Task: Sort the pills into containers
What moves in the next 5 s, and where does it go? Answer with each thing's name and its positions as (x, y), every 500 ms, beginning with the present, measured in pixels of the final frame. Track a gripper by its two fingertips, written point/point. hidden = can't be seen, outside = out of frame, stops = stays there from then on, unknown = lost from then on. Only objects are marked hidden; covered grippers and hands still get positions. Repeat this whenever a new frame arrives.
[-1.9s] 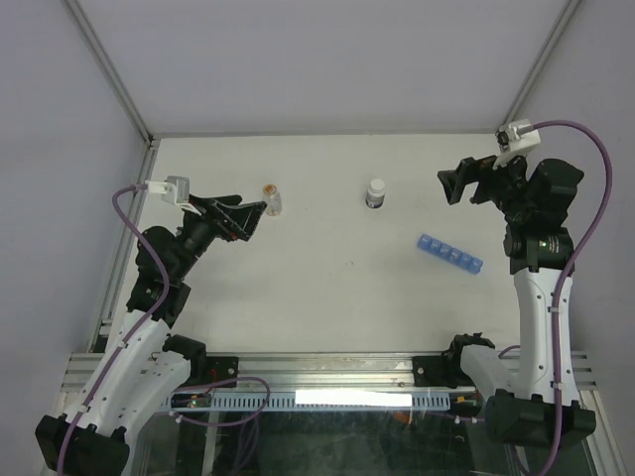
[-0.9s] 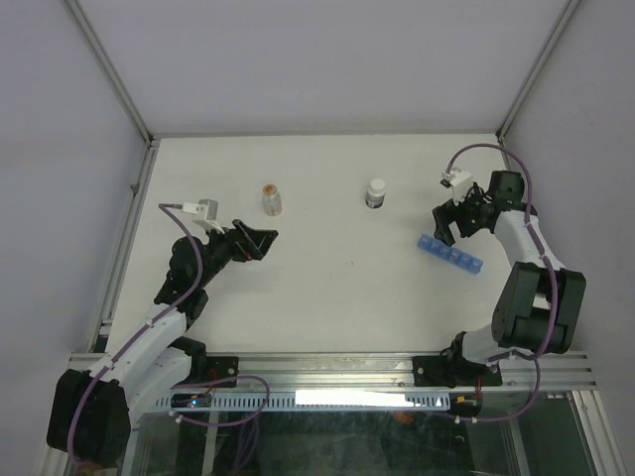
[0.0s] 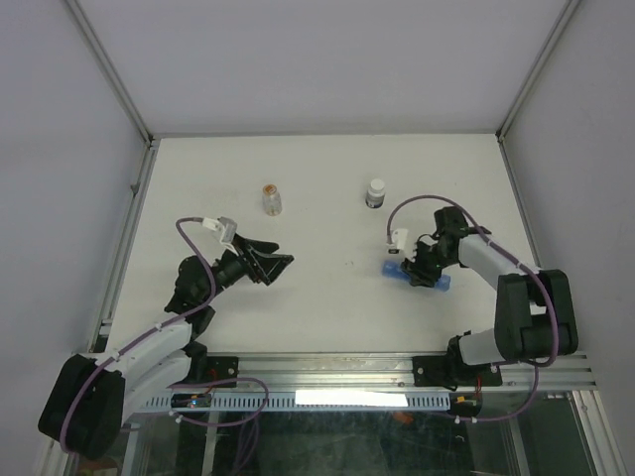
blue pill organizer: (416, 276) (385, 291) (385, 293) (382, 292) (380, 292) stops
robot's left gripper: (277, 245)/(292, 255) (305, 273)/(315, 300) (326, 285)/(335, 314) (349, 283)/(357, 311) (355, 284)/(363, 308) (357, 286)/(363, 304) (357, 291)/(361, 304) (355, 292)/(359, 304) (352, 286)/(358, 297) (345, 270)/(356, 284) (344, 278)/(356, 305)
robot's right gripper: (411, 282)/(413, 270) (380, 305)/(375, 277) (381, 305)/(371, 275) (395, 301)/(388, 274) (390, 298)/(385, 282) (387, 296)/(383, 282) stops

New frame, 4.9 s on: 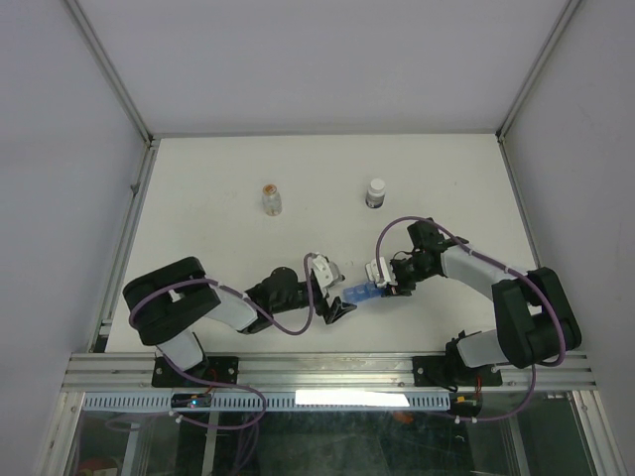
blue pill organizer: (376, 291) (376, 289) (376, 288) (376, 287) (376, 286) (370, 274) (365, 266) stops
robot's left gripper: (344, 278)/(356, 305) (343, 275)/(354, 296) (339, 268)/(352, 284) (335, 263)/(345, 272) (330, 263)/(343, 272) (286, 209)/(315, 217) (255, 206)/(284, 206) (271, 196)/(296, 197) (270, 209)/(291, 214) (270, 216)/(291, 223) (290, 229)/(306, 249)
robot's right gripper: (382, 294)/(378, 281) (382, 294)/(378, 281) (382, 292)/(378, 279) (382, 292)/(378, 278) (382, 291)/(379, 278) (371, 277)/(370, 264) (367, 267)/(372, 238) (380, 206)/(396, 182) (367, 192)/(383, 178) (371, 190)/(383, 181) (368, 189)/(376, 183)

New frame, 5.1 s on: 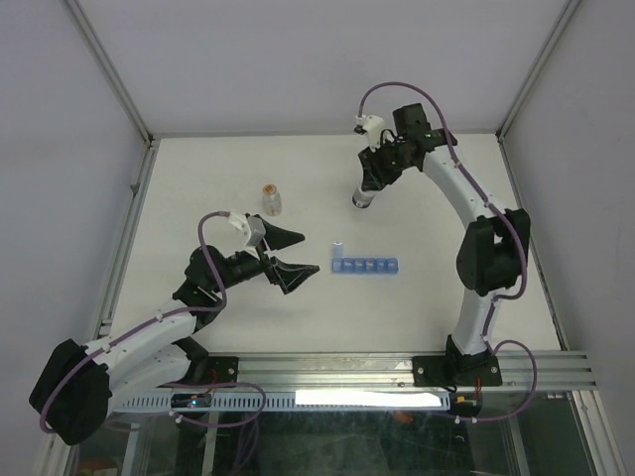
white pill bottle: (364, 195) (345, 226) (338, 238) (336, 240) (332, 256) (331, 264) (332, 265) (332, 264) stops
white bottle cap: (369, 186) (354, 218) (349, 230) (348, 232) (344, 249) (341, 259) (342, 260) (343, 260) stops
robot's left gripper: (303, 235)/(318, 264) (317, 220)/(339, 253) (329, 217)/(352, 242) (338, 230)/(348, 243) (336, 249)/(343, 266) (332, 263)/(337, 280) (334, 264)/(340, 280) (335, 263)/(342, 279) (336, 263)/(342, 279) (342, 271)/(346, 288) (341, 271)/(346, 288)
robot's right gripper: (365, 187)/(372, 180) (352, 220)/(355, 213) (346, 228)/(347, 220) (343, 232)/(345, 223) (346, 254)/(342, 241) (357, 267)/(350, 234) (344, 269)/(348, 251) (342, 269)/(346, 257) (342, 266)/(344, 259) (352, 274)/(347, 261) (363, 280)/(356, 245)

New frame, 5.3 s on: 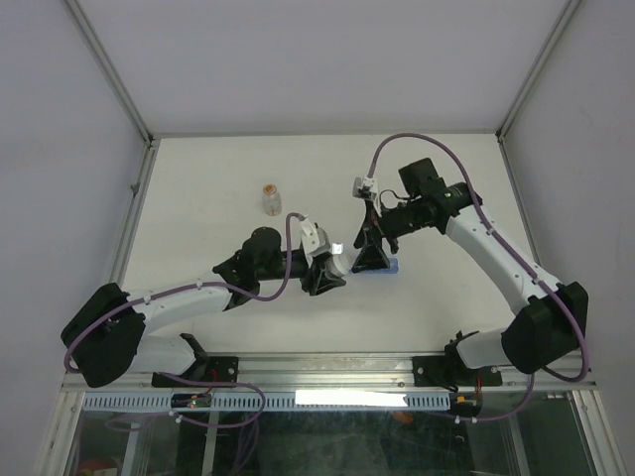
robot's right gripper: (353, 269)/(354, 246) (343, 271)/(347, 257) (343, 267)/(347, 253) (344, 264)/(347, 253) (347, 265)/(347, 255) (354, 274)/(344, 246) (359, 271)/(358, 244) (345, 278)/(349, 258) (343, 276)/(346, 264) stops

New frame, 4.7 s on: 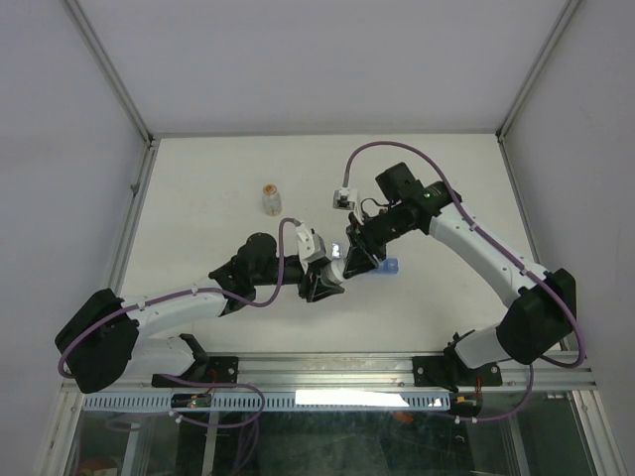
white pill bottle: (333, 272) (334, 274) (334, 274) (335, 275) (335, 276) (334, 275) (334, 274) (334, 274) (334, 274) (327, 272) (300, 235)
white bottle cap: (343, 268) (344, 269) (345, 269) (346, 270) (346, 272) (345, 271) (345, 270) (345, 270) (344, 269) (380, 236) (415, 212)
robot's left gripper: (340, 271)/(344, 289) (341, 272)/(344, 290) (341, 273)/(344, 290) (342, 273)/(345, 291) (342, 274)/(345, 292) (341, 273)/(344, 291) (341, 272)/(344, 289) (341, 272)/(344, 290) (341, 274)/(344, 292) (336, 274)/(338, 291) (308, 207)/(314, 228)
robot's right gripper: (344, 274)/(346, 266) (348, 276)/(344, 263) (350, 275)/(342, 262) (351, 278)/(342, 262) (359, 284)/(343, 247) (347, 278)/(350, 251) (343, 277)/(347, 259) (343, 274)/(345, 263) (351, 274)/(343, 260) (371, 244)/(368, 229) (407, 216)/(413, 207)

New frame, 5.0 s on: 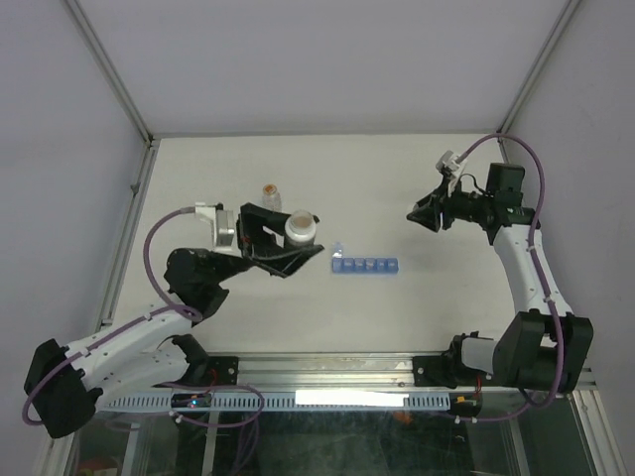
white pill bottle: (299, 232) (296, 230) (315, 247) (317, 254) (320, 255) (323, 256) hidden hidden hidden hidden hidden
robot's left gripper: (315, 216)/(320, 239) (310, 222)/(317, 241) (317, 244)/(324, 260) (315, 256)/(320, 271) stops
robot's right gripper: (409, 214)/(415, 205) (418, 220)/(425, 213) (426, 244)/(434, 239) (419, 248)/(440, 234) (423, 242)/(442, 229) stops

